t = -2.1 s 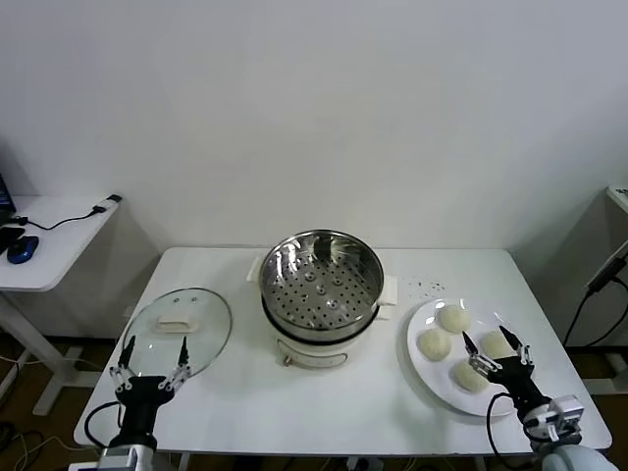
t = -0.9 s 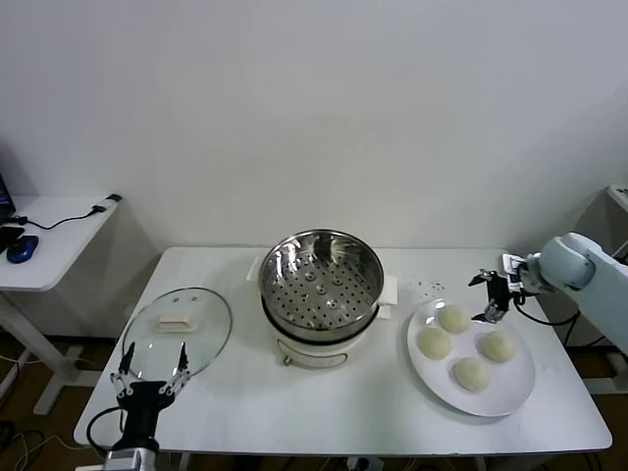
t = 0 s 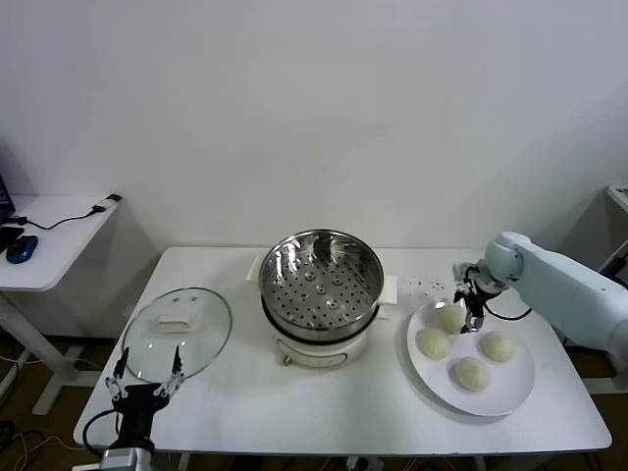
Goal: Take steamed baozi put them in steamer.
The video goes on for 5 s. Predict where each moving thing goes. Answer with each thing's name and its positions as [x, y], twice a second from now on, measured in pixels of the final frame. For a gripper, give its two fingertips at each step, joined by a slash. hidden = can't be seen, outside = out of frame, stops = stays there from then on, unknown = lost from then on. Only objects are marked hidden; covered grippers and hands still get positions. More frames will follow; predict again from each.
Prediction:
white steamed baozi: [453, 318] [452, 316] [433, 283] [402, 230] [345, 231] [326, 256] [323, 266] stops
robot's left gripper: [125, 348]/[174, 346] [125, 350]/[174, 348] [126, 354]/[175, 352] [127, 359]/[176, 357] [126, 359]/[175, 357] [123, 361]/[172, 358] [123, 363]/[172, 361] [123, 361]/[172, 359] [126, 360]/[175, 358] [124, 363]/[174, 361] [123, 369]/[172, 367]
robot's right gripper: [457, 306]/[464, 337] [456, 311]/[460, 331] [445, 277]/[452, 295] [380, 217]/[399, 230] [325, 234]/[346, 238] [319, 261]/[340, 261] [313, 267]/[341, 267] [316, 248]/[351, 251] [381, 218]/[404, 247] [440, 276]/[450, 309] [439, 315]/[446, 347]

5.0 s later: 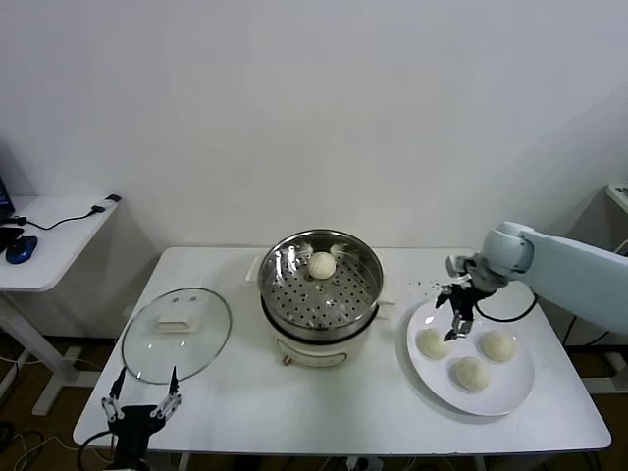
white steamed baozi: [434, 343] [434, 343] [432, 342] [434, 314] [426, 268] [365, 234] [306, 263] [292, 290] stops
robot's left gripper: [123, 369]/[172, 367] [124, 369]/[173, 368] [124, 370]/[173, 369] [125, 369]/[175, 368] [132, 366]/[181, 366] [128, 368]/[177, 368] [128, 370]/[177, 369] [129, 374]/[177, 373] stops
robot's right gripper: [439, 315]/[446, 347] [435, 327]/[441, 359] [435, 334]/[441, 358] [440, 321]/[445, 343] [430, 243]/[433, 265] [352, 226]/[354, 248] [305, 264]/[308, 286] [296, 282]/[299, 307] [307, 266]/[312, 297] [380, 252]/[389, 285] [449, 302]/[463, 339]

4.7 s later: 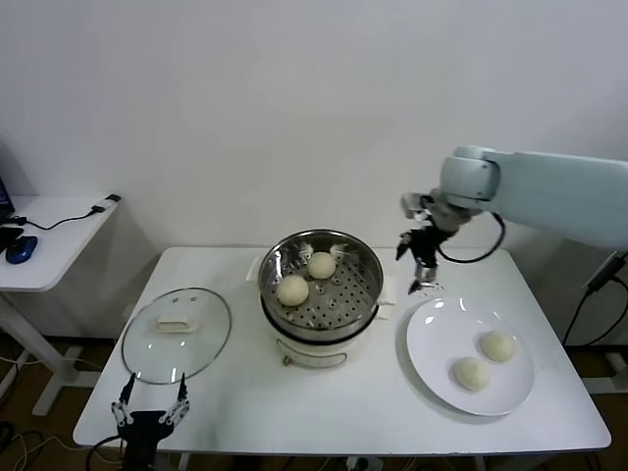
white steamed baozi: [471, 374] [471, 374] [471, 374] [468, 366] [453, 324] [432, 293] [387, 301] [343, 309] [324, 312] stops
robot's right gripper: [413, 269]/[425, 303] [462, 324]/[476, 361] [472, 353]/[487, 389] [470, 363]/[482, 392] [467, 348]/[477, 371] [416, 260]/[439, 276] [343, 258]/[370, 262] [317, 304]/[343, 301] [311, 323]/[343, 318] [312, 294]/[350, 293] [378, 252]/[406, 277]

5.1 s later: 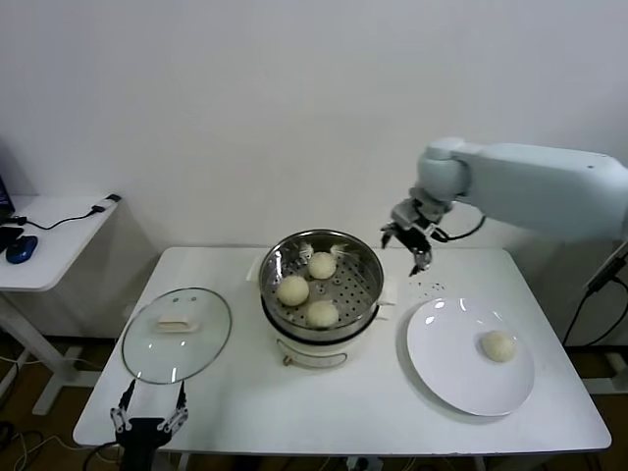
white steamed baozi: [498, 345] [498, 345] [498, 345] [498, 345] [489, 335] [458, 294] [391, 264] [351, 254] [350, 274] [349, 287] [349, 287]
robot's left gripper: [132, 380]/[180, 381] [130, 379]/[179, 379] [129, 381]/[177, 381] [129, 383]/[177, 383] [130, 385]/[178, 385] [138, 382]/[185, 383] [145, 380]/[192, 382] stops
robot's right gripper: [396, 251]/[421, 280] [469, 294]/[483, 327] [496, 327]/[507, 361] [498, 333]/[506, 365] [495, 335]/[500, 355] [461, 277]/[463, 296] [385, 228]/[387, 247] [352, 257]/[354, 276] [357, 280]/[360, 300] [354, 273]/[358, 303] [358, 245]/[362, 276]

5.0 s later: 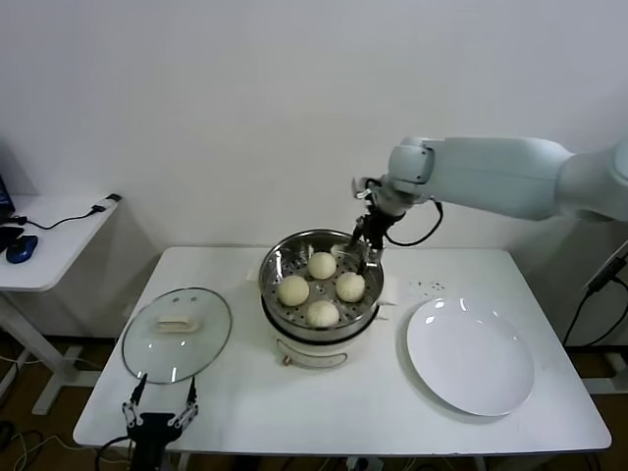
glass lid with white handle: [177, 335] [177, 335] [177, 335] [177, 335] [177, 335] [177, 335] [177, 335] [175, 334] [169, 331] [143, 317] [156, 285]
robot's left gripper: [145, 375]/[192, 377] [136, 370]/[184, 372] [127, 359]/[177, 362] [131, 327]/[172, 346] [159, 315]/[170, 341] [165, 312]/[169, 337] [166, 297]/[171, 320] [168, 288]/[173, 308] [168, 297]/[170, 303] [142, 284]/[143, 287] [131, 245]/[132, 248]
robot's right gripper: [358, 245]/[362, 276] [356, 221]/[350, 256] [382, 207]/[357, 233] [447, 240]/[414, 253] [491, 287]/[454, 292] [508, 305]/[470, 308] [516, 314]/[477, 316] [517, 321]/[478, 323] [518, 321]/[479, 322] [518, 313]/[479, 315] [518, 303]/[480, 307]

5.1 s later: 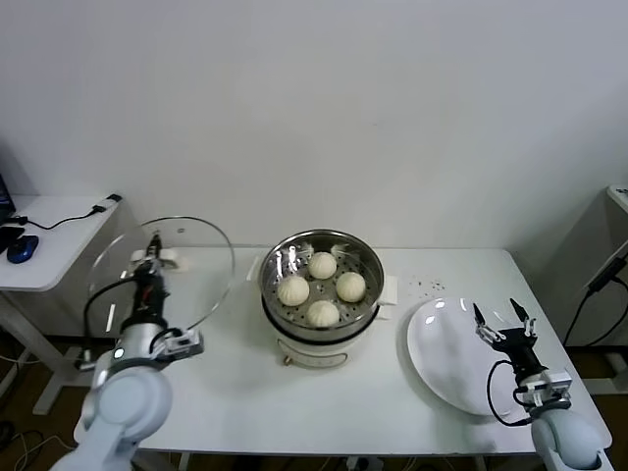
glass lid with white handle: [161, 278] [233, 274] [305, 271] [320, 275] stops
robot's left gripper: [145, 239]/[147, 242] [240, 218]/[241, 222] [307, 226]/[308, 229] [319, 233]/[320, 236] [320, 240]/[320, 243] [318, 241]/[318, 244] [319, 243]/[319, 248] [311, 237]/[313, 260] [289, 238]/[298, 269] [200, 248]/[231, 273] [148, 298]/[194, 305]
robot's right gripper: [517, 301]/[479, 305] [516, 301]/[478, 304] [522, 305]/[484, 307] [522, 305]/[484, 307] [523, 304]/[485, 307] [523, 305]/[485, 307] [525, 307]/[487, 309] [525, 306]/[487, 308] [526, 306]/[488, 307] [516, 307]/[478, 310] [505, 310]/[468, 314]

